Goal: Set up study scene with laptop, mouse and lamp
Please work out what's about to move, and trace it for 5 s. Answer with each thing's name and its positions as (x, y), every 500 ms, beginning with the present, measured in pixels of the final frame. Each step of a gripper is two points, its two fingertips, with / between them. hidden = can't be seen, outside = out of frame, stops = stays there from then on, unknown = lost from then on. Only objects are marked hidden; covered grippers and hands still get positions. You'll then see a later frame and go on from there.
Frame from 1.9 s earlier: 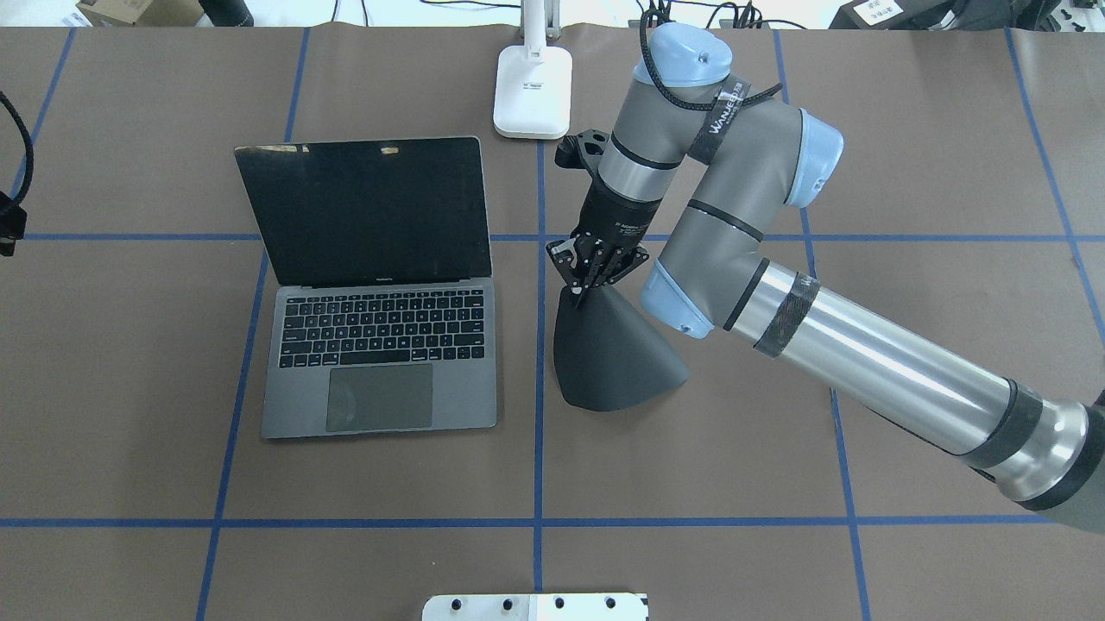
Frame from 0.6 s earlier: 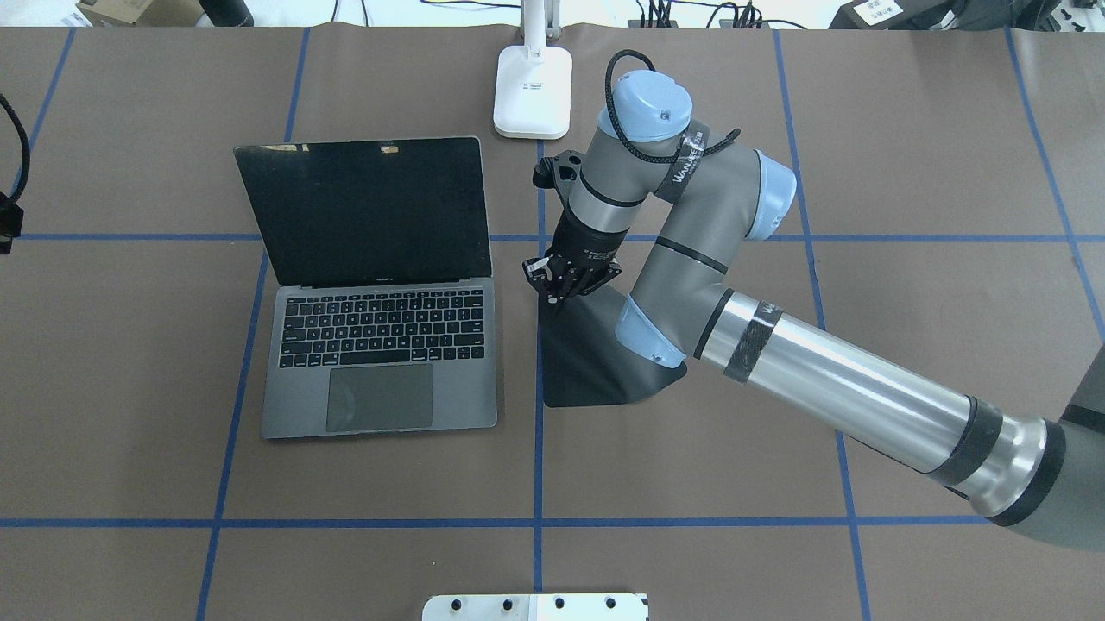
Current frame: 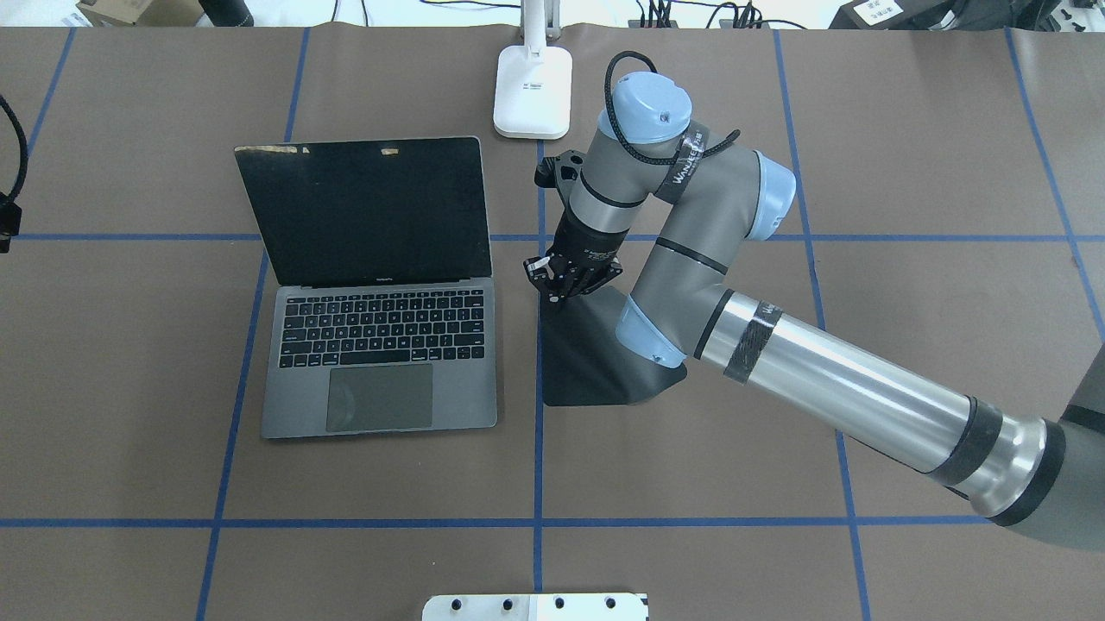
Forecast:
robot's left gripper: outside/(7, 246) outside/(6, 246) outside/(8, 246) outside/(9, 244) outside/(11, 243) outside/(6, 247) outside outside outside outside outside
robot's right gripper: (556, 308)/(556, 308) (563, 300)/(563, 300) (566, 299)/(567, 299) (551, 293)/(584, 292) (549, 267)/(608, 267) (580, 236)/(639, 239) (679, 220)/(739, 228) (790, 203)/(853, 210) (901, 216)/(961, 214) (961, 237)/(1021, 234) (970, 247)/(1031, 243)

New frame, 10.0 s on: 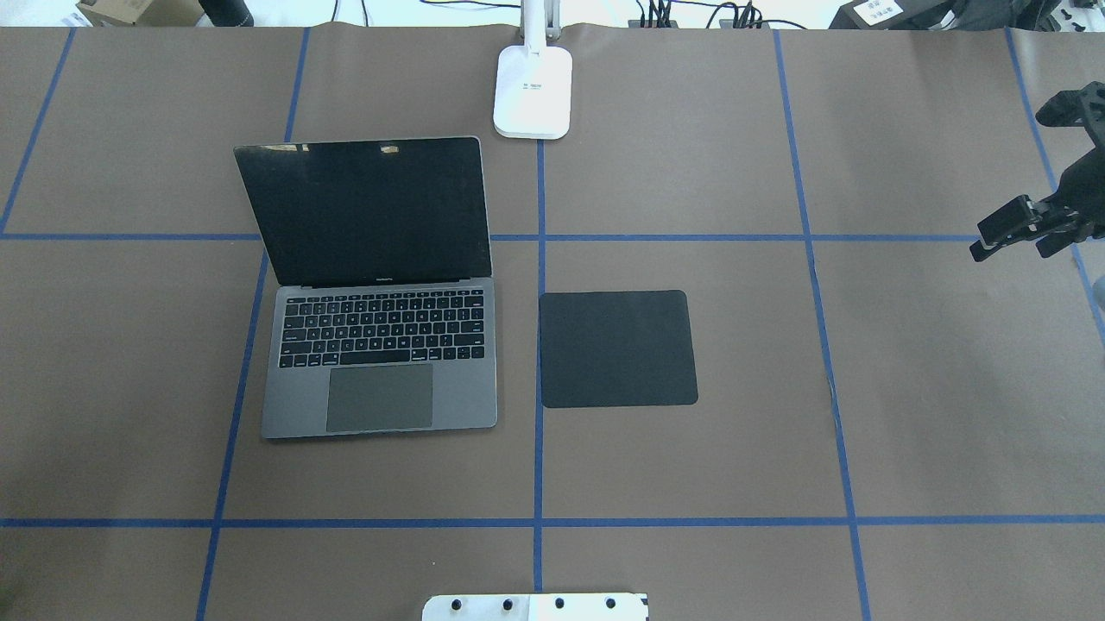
white computer mouse: hidden hidden hidden hidden (222, 599) (327, 509) (418, 440) (499, 386) (566, 348) (595, 341) (608, 338)
robot's left gripper: outside outside outside outside (189, 598)/(234, 583) (300, 500)/(344, 482) (404, 429)/(447, 411) (491, 374)/(532, 356) (548, 338)/(587, 321) (580, 341)/(618, 325) (597, 338)/(635, 322)

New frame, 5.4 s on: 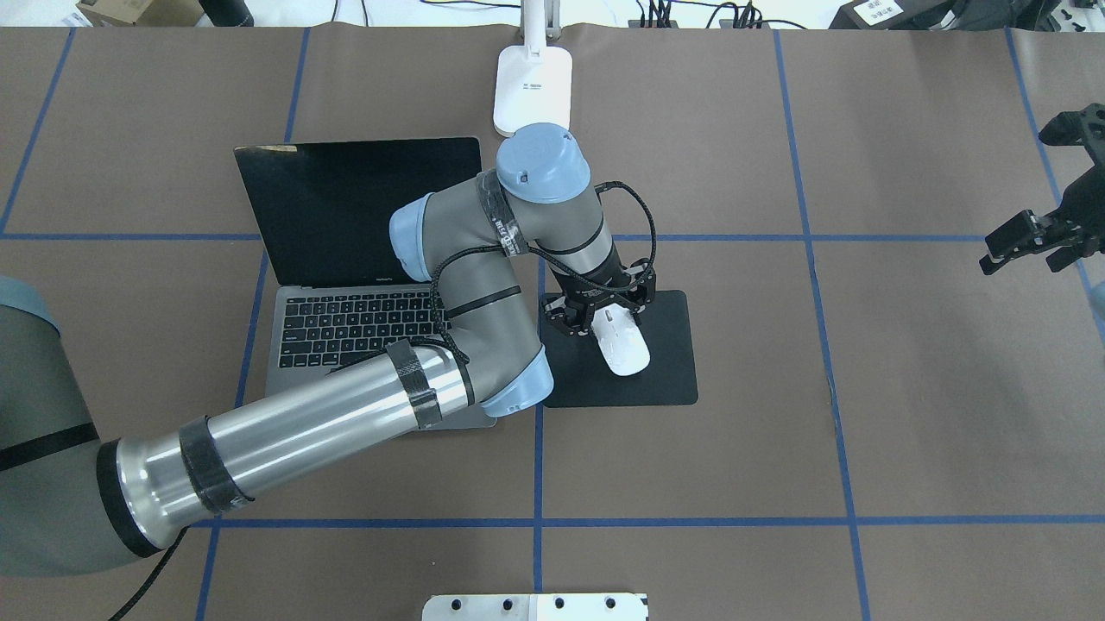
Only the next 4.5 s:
robot's left gripper: (598, 335)/(636, 320) (587, 337)/(645, 313) (592, 337)/(653, 309) (537, 337)/(601, 308) (377, 297)/(446, 272) (110, 281)/(185, 277) outside outside outside outside
robot's right gripper: (986, 269)/(1048, 266) (986, 269)/(1049, 267) (986, 270)/(1049, 267) (993, 257)/(1056, 255) (1013, 247)/(1079, 244) (1049, 251)/outside (1083, 260)/outside outside outside outside

